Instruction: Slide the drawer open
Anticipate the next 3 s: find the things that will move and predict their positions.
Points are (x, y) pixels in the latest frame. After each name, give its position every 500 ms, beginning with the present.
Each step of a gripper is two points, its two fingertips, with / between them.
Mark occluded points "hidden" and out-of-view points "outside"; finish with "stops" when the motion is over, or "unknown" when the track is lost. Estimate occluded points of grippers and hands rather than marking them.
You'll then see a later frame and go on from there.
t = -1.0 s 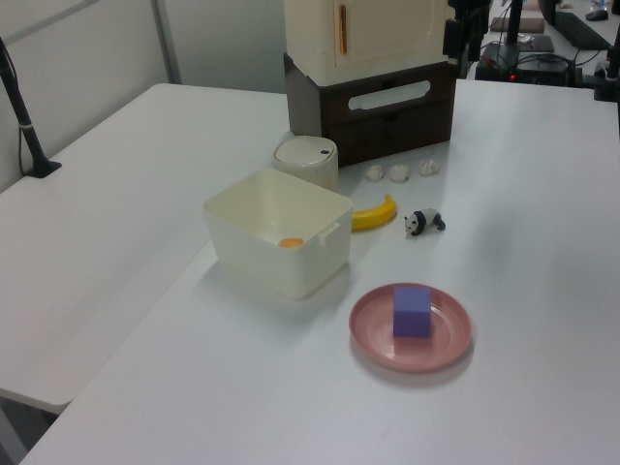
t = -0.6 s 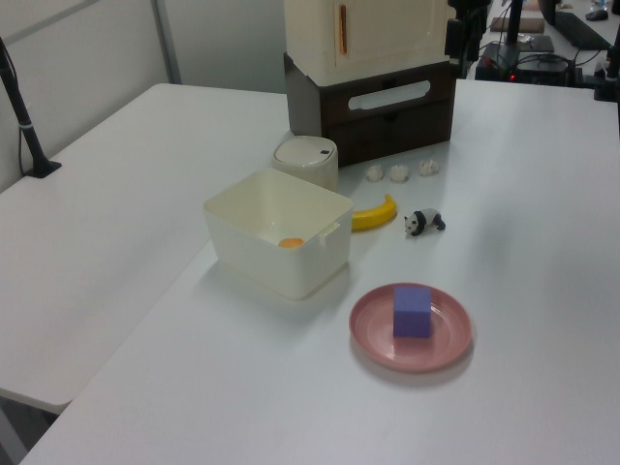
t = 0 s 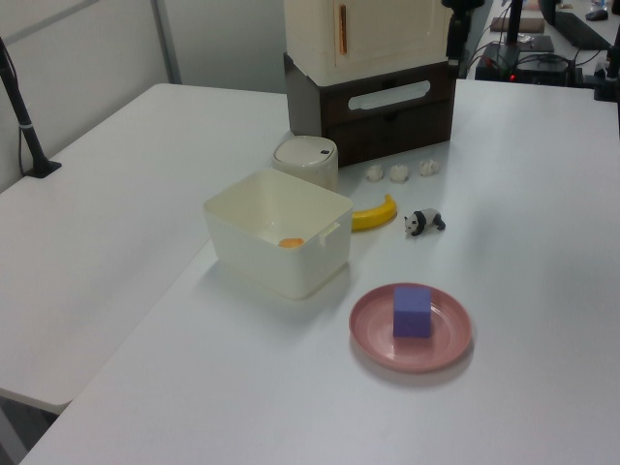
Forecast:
dark brown drawer with white handle: (388, 96) (388, 96) (388, 96) (389, 97) (392, 101) (399, 109) (401, 112)
gripper: (459, 60)/(453, 76) (433, 53)/(440, 72) (402, 89)/(407, 111) (394, 101)/(397, 115) (392, 112)/(393, 117) (410, 120)/(412, 125) (413, 115)/(415, 137)

